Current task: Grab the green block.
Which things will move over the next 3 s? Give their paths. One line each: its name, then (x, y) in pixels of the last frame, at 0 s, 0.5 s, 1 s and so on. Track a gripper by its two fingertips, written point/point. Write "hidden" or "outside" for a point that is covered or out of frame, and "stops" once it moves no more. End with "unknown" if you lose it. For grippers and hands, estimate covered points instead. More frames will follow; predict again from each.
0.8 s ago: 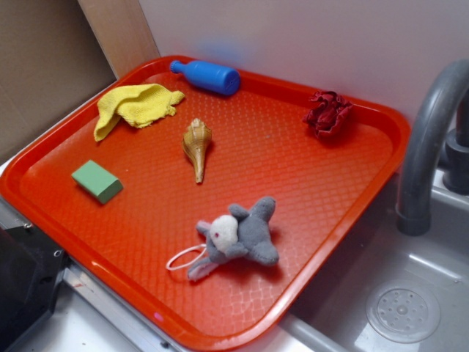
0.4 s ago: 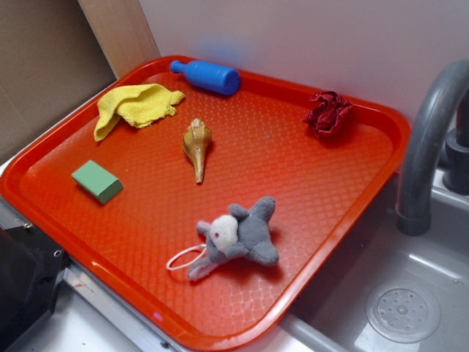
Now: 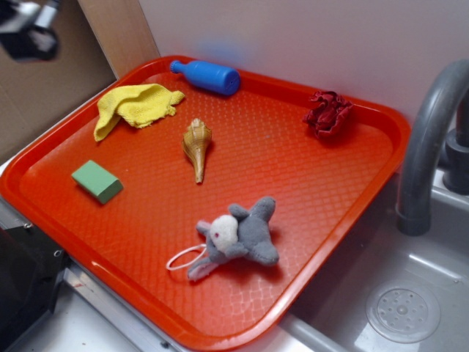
green block: (97, 181) (97, 181) (97, 181) (98, 180) (108, 136) (121, 81) (128, 48)
robot's right gripper: outside/(47, 60) (41, 124)/(103, 114) (77, 181)/(129, 169) (98, 190)/(144, 178) (90, 171)/(122, 174) (120, 114)/(146, 129) (107, 16)/(129, 30)

